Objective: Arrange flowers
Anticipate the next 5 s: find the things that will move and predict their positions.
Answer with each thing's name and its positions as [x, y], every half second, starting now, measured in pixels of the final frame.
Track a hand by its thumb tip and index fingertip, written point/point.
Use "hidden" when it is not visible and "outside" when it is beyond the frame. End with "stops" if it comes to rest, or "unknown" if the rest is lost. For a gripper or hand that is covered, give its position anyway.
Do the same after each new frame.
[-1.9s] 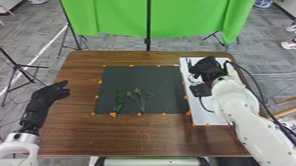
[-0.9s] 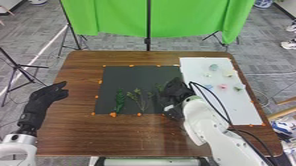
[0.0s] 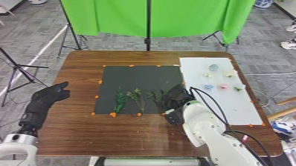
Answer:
blue flower: [209, 87] [209, 87] [209, 87] [209, 87] hidden hidden [206, 91] hidden hidden hidden [162, 72]
left robot hand: [70, 95]/[68, 83] [70, 94]/[69, 82] [71, 94]/[70, 82] [72, 94]/[71, 82] [73, 94]/[71, 83] [73, 94]/[72, 83] [74, 95]/[73, 83] [74, 95]/[73, 83] [74, 95]/[73, 83] [58, 90]/[56, 79] [38, 85]/[34, 75]
right robot hand: [161, 101]/[165, 95] [173, 93]/[178, 87] [185, 85]/[191, 79] [195, 81]/[202, 75] [201, 89]/[206, 83] [202, 88]/[204, 81] [198, 85]/[201, 78] [200, 90]/[203, 84] [201, 95]/[204, 90] [189, 87]/[192, 81] [163, 75]/[163, 69]

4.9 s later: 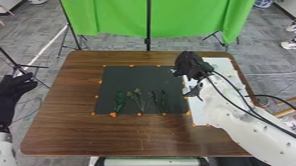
blue flower: [174, 71] [117, 77] [102, 86] [98, 93] [103, 96] [110, 98] stops
left robot hand: [37, 83]/[33, 74] [43, 90]/[38, 80] [52, 92]/[47, 82] [59, 93]/[55, 82] [61, 92]/[57, 81] [62, 93]/[58, 82] [61, 94]/[57, 83] [61, 96]/[57, 85] [63, 97]/[59, 86] stops
right robot hand: [174, 75]/[175, 68] [117, 78]/[115, 73] [102, 86]/[98, 81] [99, 94]/[94, 89] [104, 95]/[98, 90] [110, 95]/[103, 87] [115, 78]/[113, 65] [143, 64]/[147, 48] [195, 83]/[201, 72] [203, 84]/[210, 74] [210, 87]/[217, 78]

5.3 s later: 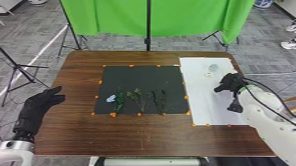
pink flower: hidden [219, 88] [201, 53] [139, 45] [110, 65] [111, 72] [113, 80] [115, 86] [117, 86] stops
left robot hand: [65, 98]/[62, 87] [64, 98]/[61, 87] [61, 95]/[57, 84] [63, 92]/[59, 81] [69, 88]/[65, 77] [70, 88]/[65, 77] [70, 88]/[65, 77] [70, 89]/[65, 78] [69, 90]/[63, 78] [65, 89]/[60, 77] [65, 90]/[59, 78]
right robot hand: [214, 90]/[220, 83] [216, 90]/[218, 85] [202, 55]/[203, 50] [140, 47]/[140, 41] [113, 66]/[108, 61] [114, 73]/[110, 68] [114, 81]/[111, 76] [116, 88]/[111, 83] [127, 76]/[124, 66] [173, 35]/[178, 22] [209, 55]/[218, 47]

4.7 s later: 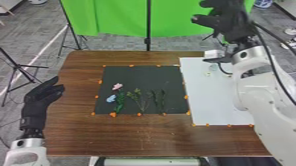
pale blue-white rosebud: hidden [239, 88] [239, 88] [239, 88] [230, 81] [191, 48] [152, 54] [126, 69] [124, 80] [127, 85] [129, 87]
left robot hand: [64, 89]/[58, 77] [66, 90]/[60, 78] [67, 91]/[61, 80] [68, 92]/[62, 81] [67, 93]/[62, 82] [67, 93]/[62, 82] [68, 92]/[63, 81] [70, 91]/[64, 80] [72, 91]/[66, 79] stops
right robot hand: [191, 19]/[200, 4] [219, 75]/[228, 70] [227, 80]/[237, 76] [231, 89]/[240, 84] [226, 84]/[231, 78] [188, 52]/[191, 44] [151, 58]/[151, 50] [127, 73]/[125, 65] [126, 84]/[123, 76] [129, 88]/[126, 80] [130, 89]/[126, 81]

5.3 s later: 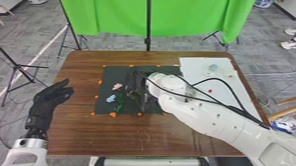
small white flower: [207, 75] hidden hidden [207, 75] hidden hidden hidden [147, 62] [146, 68] [145, 78] [145, 88]
right robot hand: [131, 90]/[127, 82] [134, 56]/[136, 43] [166, 62]/[171, 52] [199, 68]/[207, 60] [202, 78]/[207, 71] [207, 77]/[208, 73] [182, 72]/[182, 67] [158, 66]/[156, 61] [148, 69]/[145, 64] [146, 79]/[142, 74] [145, 89]/[140, 84]

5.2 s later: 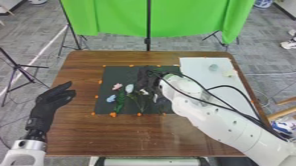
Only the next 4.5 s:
large cream flower: [228, 73] hidden hidden hidden hidden hidden hidden [156, 78] [158, 80] [160, 83]
right robot hand: [144, 93]/[139, 88] [166, 54]/[170, 44] [203, 60]/[215, 52] [218, 74]/[229, 66] [225, 73]/[230, 66] [208, 72]/[210, 65] [178, 76]/[175, 69] [160, 78]/[157, 70] [161, 75]/[160, 67] [163, 72]/[164, 64]

